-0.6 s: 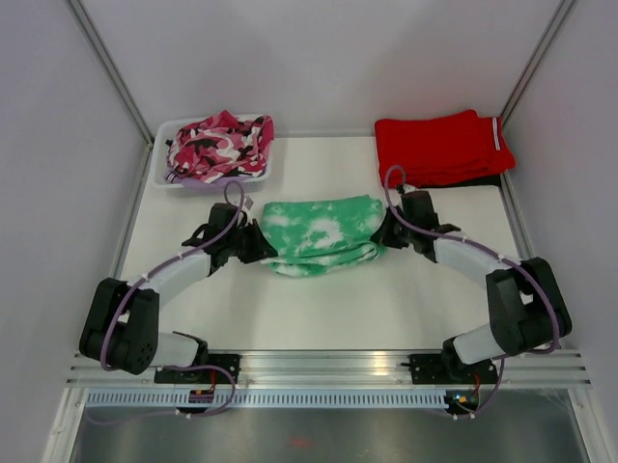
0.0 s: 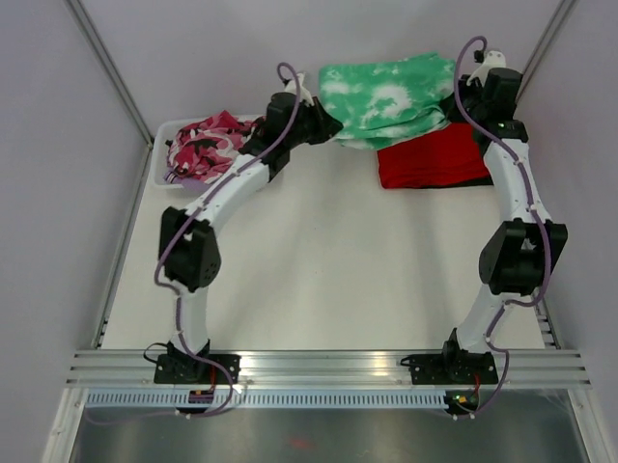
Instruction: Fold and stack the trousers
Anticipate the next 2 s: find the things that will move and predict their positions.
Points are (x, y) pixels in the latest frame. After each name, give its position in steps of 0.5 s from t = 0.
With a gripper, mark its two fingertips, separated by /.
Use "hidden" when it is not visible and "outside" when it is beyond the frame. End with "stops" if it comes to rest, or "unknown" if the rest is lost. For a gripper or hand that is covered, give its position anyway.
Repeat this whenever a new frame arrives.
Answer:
green tie-dye trousers: (387, 100) (424, 142) stops
robot's left gripper: (342, 125)/(342, 125) (380, 157)/(380, 157) (387, 151)/(389, 151) (331, 144)/(357, 137) (226, 169)/(260, 163)
robot's right gripper: (446, 104)/(446, 104) (475, 144)/(475, 144) (481, 143)/(482, 143) (483, 95)/(515, 97) (428, 152)/(457, 149)

